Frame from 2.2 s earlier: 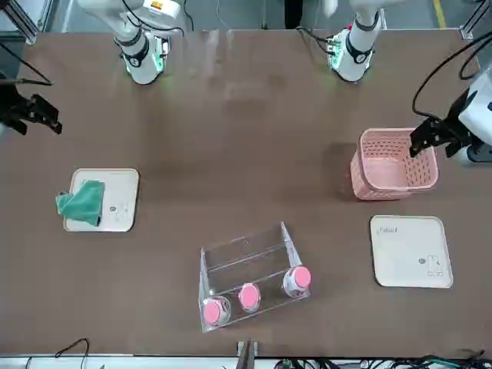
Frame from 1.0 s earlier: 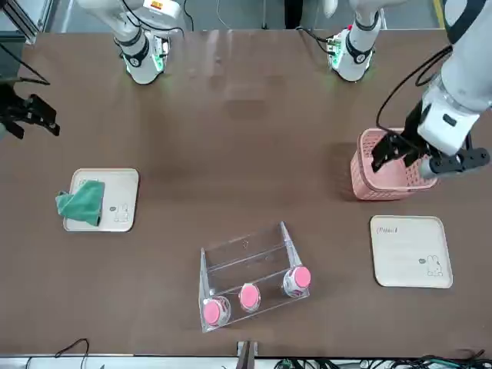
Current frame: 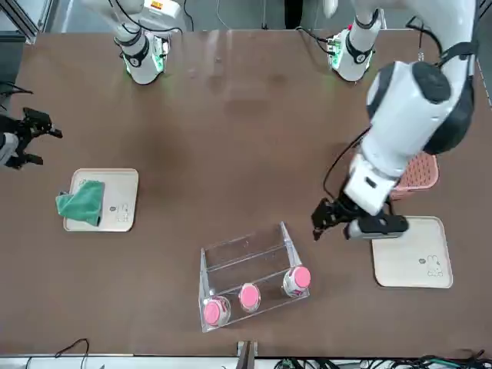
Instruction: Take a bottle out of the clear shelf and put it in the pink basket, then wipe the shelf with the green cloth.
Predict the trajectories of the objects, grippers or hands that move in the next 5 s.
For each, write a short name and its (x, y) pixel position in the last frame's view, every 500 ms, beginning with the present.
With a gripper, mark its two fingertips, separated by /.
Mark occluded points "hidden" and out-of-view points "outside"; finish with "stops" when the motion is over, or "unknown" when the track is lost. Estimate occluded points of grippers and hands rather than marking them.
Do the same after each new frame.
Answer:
white bottle with pink cap: (297, 281) (297, 281) (295, 285) (294, 284) (296, 283) (298, 284) (299, 285) (315, 278) (350, 254) (398, 214) (421, 181)
left gripper: (61, 136)/(42, 162) (65, 154)/(58, 181) (59, 177)/(51, 202) (63, 192)/(52, 214) (60, 201)/(50, 225) (65, 204)/(57, 228) (69, 205)/(62, 229) (70, 204)/(63, 228) (71, 205)/(64, 227) (73, 207)/(67, 226) (74, 209)/(69, 225)
right gripper: (316, 239)/(347, 238) (295, 251)/(329, 258) (297, 275)/(331, 282) (281, 274)/(316, 283) (285, 278)/(315, 285) (293, 284)/(316, 290) (299, 290)/(317, 294) (320, 284)/(339, 286) (360, 263)/(379, 261) (413, 225)/(427, 218) (439, 186)/(446, 175)

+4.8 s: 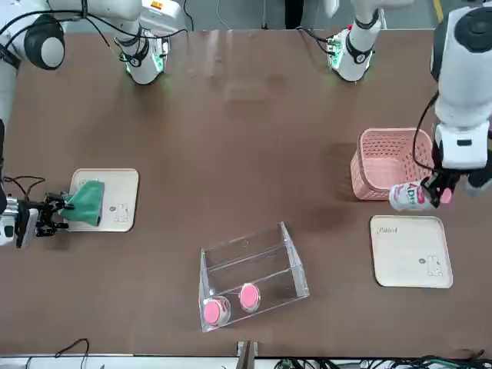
white bottle with pink cap: (418, 196) (424, 158) (415, 161) (400, 170) (395, 178) (396, 178) stops
green cloth: (83, 203) (83, 203) (84, 203) (85, 203) (86, 203) (82, 186) (112, 190) (137, 198) (149, 204) (154, 194) (164, 178)
left gripper: (74, 208)/(68, 226) (75, 210)/(71, 223) (76, 205)/(72, 219) (75, 201)/(72, 215) (73, 205)/(73, 208) (71, 184)/(71, 187) (104, 187)/(104, 190) (130, 193)/(130, 196) (142, 195)/(141, 198) (148, 182)/(147, 185) (160, 166)/(157, 168)
right gripper: (435, 206)/(444, 194) (446, 157)/(449, 146) (434, 155)/(434, 145) (415, 167)/(412, 158) (407, 178)/(405, 169) (413, 183)/(407, 167) (429, 186)/(423, 166) (442, 184)/(440, 164) (430, 178)/(437, 158) (416, 161)/(439, 149) (410, 142)/(447, 140)

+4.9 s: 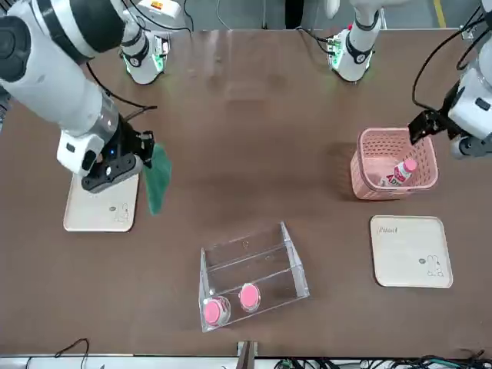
green cloth: (156, 177) (195, 183) (228, 196) (244, 216) (246, 240) (245, 255) (239, 268) (234, 274) (234, 277) (236, 278) (238, 281)
left gripper: (151, 165)/(149, 167) (193, 170)/(191, 171) (227, 182)/(224, 184) (245, 201)/(243, 202) (246, 225)/(244, 227) (247, 241)/(244, 242) (239, 257)/(237, 258) (234, 268)/(231, 270) (237, 275)/(235, 276) (237, 278)/(235, 279) (241, 278)/(238, 280)
right gripper: (413, 143)/(450, 140) (397, 137)/(433, 140) (415, 139)/(451, 138) (421, 138)/(457, 137) (423, 138)/(460, 134) (421, 138)/(458, 134) (421, 137)/(458, 134) (420, 136)/(457, 133) (418, 137)/(455, 135) (418, 140)/(455, 137) (419, 141)/(456, 139)

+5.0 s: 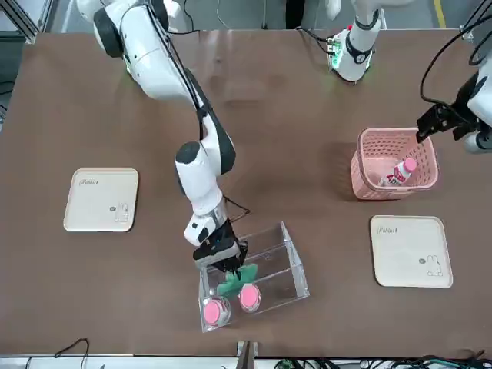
green cloth: (238, 281) (246, 275) (260, 270) (258, 273) (267, 266) (274, 263) (265, 267) (259, 268) (252, 268) (257, 265) (266, 263)
left gripper: (241, 278)/(238, 280) (254, 268)/(251, 270) (268, 258)/(266, 259) (264, 262)/(261, 264) (273, 252)/(271, 254) (275, 251)/(273, 253) (255, 267)/(253, 268) (246, 270)/(244, 271) (240, 268)/(237, 270) (248, 260)/(246, 262) (261, 252)/(259, 253)

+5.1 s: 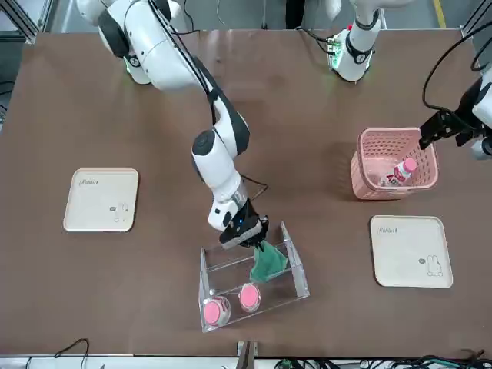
green cloth: (268, 262) (268, 258) (269, 254) (262, 250) (253, 245) (250, 243) (255, 238) (254, 231) (248, 230) (246, 241) (245, 249)
left gripper: (264, 250)/(261, 251) (264, 247)/(261, 248) (264, 244)/(261, 245) (259, 240)/(257, 241) (254, 236)/(252, 238) (253, 235)/(251, 237) (256, 228)/(254, 230) (254, 219)/(252, 220) (249, 221)/(246, 223) (244, 240)/(241, 241) (241, 254)/(238, 256)

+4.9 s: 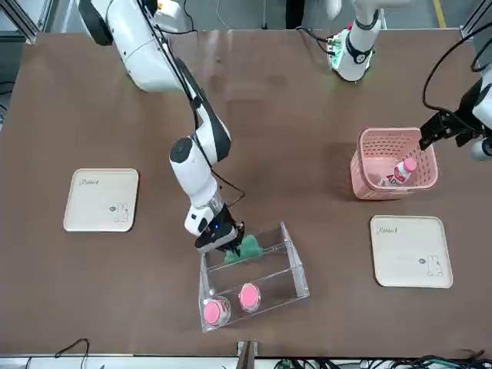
green cloth: (244, 249) (247, 250) (250, 252) (246, 256) (239, 261) (237, 264) (244, 259) (258, 248) (255, 253) (252, 257) (250, 256)
white bottle with pink cap: (216, 311) (216, 311) (217, 311) (217, 315) (217, 320) stops
left gripper: (240, 254)/(238, 256) (244, 254)/(242, 255) (249, 253)/(247, 255) (245, 257)/(242, 259) (238, 260)/(236, 262) (236, 260)/(234, 261) (242, 254)/(239, 255) (255, 244)/(253, 245) (248, 250)/(245, 252) (241, 255)/(239, 257) (242, 255)/(239, 256)

